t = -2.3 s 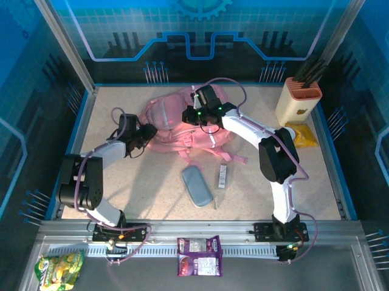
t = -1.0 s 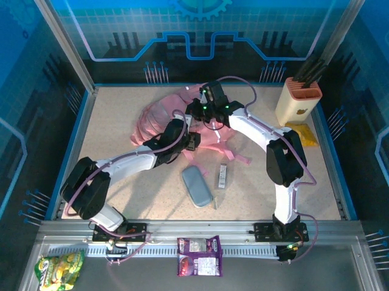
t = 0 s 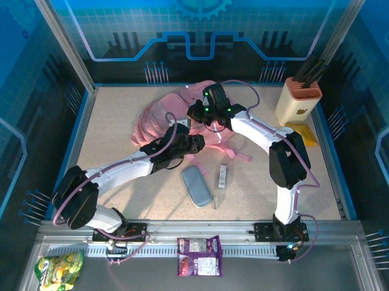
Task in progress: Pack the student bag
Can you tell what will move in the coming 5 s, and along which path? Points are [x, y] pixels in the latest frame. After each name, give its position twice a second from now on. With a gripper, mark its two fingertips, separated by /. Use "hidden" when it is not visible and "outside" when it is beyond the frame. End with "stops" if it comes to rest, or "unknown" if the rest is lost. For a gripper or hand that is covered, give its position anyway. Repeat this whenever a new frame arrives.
pink backpack: [182, 119] [182, 119] [182, 119] [181, 118] [179, 126] stops
robot's left gripper: [194, 141]/[202, 140] [199, 137]/[207, 136] [193, 134]/[201, 133] [184, 132]/[188, 131] [157, 136]/[163, 134] [153, 137]/[160, 135] [173, 147]/[180, 145] [169, 144]/[176, 142] [165, 142]/[172, 139] [171, 145]/[178, 143] [180, 140]/[187, 139]
robot's right gripper: [187, 114]/[188, 114] [188, 113]/[188, 113] [187, 110]/[187, 110] [186, 113]/[186, 113] [177, 120]/[178, 121] [179, 115]/[189, 115] [190, 134]/[196, 123] [194, 147]/[195, 135] [191, 143]/[191, 134] [190, 134]/[190, 133] [190, 131]/[190, 131]

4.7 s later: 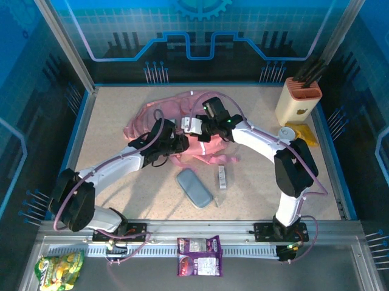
pink backpack: [178, 126] [178, 125] [178, 124] [177, 125] [179, 125] [179, 124] [181, 122] [178, 120] [175, 119] [175, 119] [178, 117]
robot's left gripper: [179, 143]/[186, 142] [180, 138]/[187, 138] [181, 133]/[183, 133] [171, 137]/[172, 137] [172, 132]/[177, 131] [171, 132]/[172, 132] [158, 136]/[159, 136] [183, 143]/[183, 143] [185, 143]/[185, 143] [184, 145]/[184, 144] [167, 144]/[167, 144]
robot's right gripper: [190, 132]/[190, 131] [190, 130]/[190, 130] [189, 128]/[189, 127] [188, 129]/[188, 129] [189, 128]/[189, 127] [190, 127]/[190, 127] [194, 123]/[194, 122] [196, 104]/[202, 96] [194, 122]/[202, 127] [188, 132]/[189, 132] [195, 121]/[195, 122]

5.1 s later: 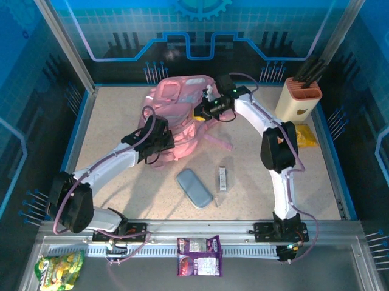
robot's left gripper: [169, 141]/[169, 141] [190, 142]/[190, 142] [190, 143]/[190, 143] [190, 143]/[191, 143] [191, 144]/[191, 144] [167, 149]/[167, 149] [178, 143]/[178, 143] [184, 143]/[184, 143] [165, 134]/[165, 134] [162, 132]/[163, 132] [153, 134]/[163, 132]
robot's right gripper: [194, 117]/[194, 117] [209, 118]/[214, 122] [194, 123]/[200, 129] [197, 129]/[201, 133] [198, 130]/[199, 130] [208, 122]/[208, 123] [202, 109]/[207, 115] [198, 124]/[198, 124] [200, 122]/[200, 123] [198, 125]/[198, 125] [198, 134]/[206, 136]

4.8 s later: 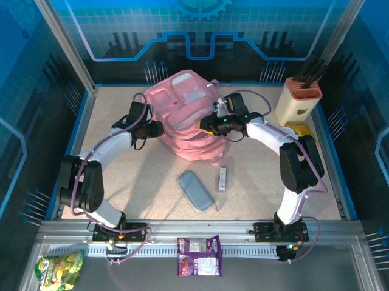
blue-grey pencil case: [196, 190] [196, 190] [196, 190] [198, 185] [205, 170] [222, 157] [242, 150] [243, 150] [242, 149] [230, 143] [216, 135]
robot's left gripper: [152, 130]/[160, 129] [165, 149]/[175, 146] [157, 162]/[169, 157] [154, 164]/[170, 157] [154, 160]/[170, 154] [178, 129]/[194, 137] [195, 123]/[207, 135] [199, 125]/[203, 129] [198, 129]/[203, 135] [198, 115]/[198, 115] [198, 110]/[198, 110]
robot's right gripper: [199, 128]/[202, 130] [196, 165]/[211, 160] [194, 205]/[209, 190] [194, 210]/[209, 194] [194, 203]/[207, 190] [220, 172]/[236, 166] [232, 165]/[247, 163] [233, 164]/[247, 163] [232, 164]/[246, 162] [224, 159]/[237, 156] [200, 144]/[214, 140]

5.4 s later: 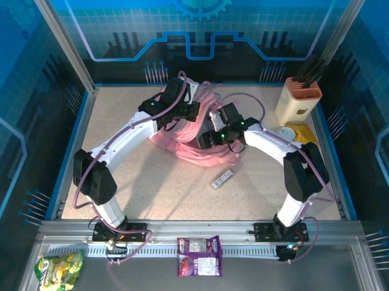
pink backpack: [192, 122] [192, 123] [192, 124] [190, 124] [190, 124] [181, 120] [180, 121] stops
robot's left gripper: [196, 109]/[196, 109] [195, 111]/[195, 111] [193, 117]/[199, 118] [166, 149]/[172, 143] [176, 146]/[178, 141] [173, 138]/[174, 137] [180, 144]/[180, 143] [184, 142]/[184, 141] stops
robot's right gripper: [202, 143]/[217, 139] [205, 145]/[211, 144] [208, 136]/[216, 135] [218, 149]/[228, 149] [213, 153]/[224, 154] [203, 135]/[214, 136] [204, 123]/[218, 122] [194, 154]/[205, 152] [188, 154]/[197, 152] [190, 149]/[197, 147] [194, 148]/[197, 147]

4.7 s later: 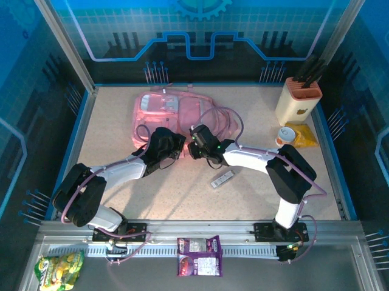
robot's left gripper: [185, 140]/[185, 139] [185, 139]/[185, 139] [178, 137]/[179, 137] [166, 135]/[166, 134] [158, 128]/[162, 120] [172, 150]/[175, 143] [175, 145]/[175, 145] [175, 144]/[176, 144] [176, 143]/[176, 143] [175, 141]/[175, 141] [174, 140]/[174, 140]
robot's right gripper: [192, 148]/[197, 146] [195, 147]/[196, 147] [206, 146]/[207, 146] [208, 152]/[209, 152] [185, 158]/[185, 158] [185, 160]/[185, 160] [186, 157]/[187, 157] [191, 157]/[191, 157] [183, 156]/[187, 154] [183, 152]/[186, 150] [190, 150]/[190, 150]

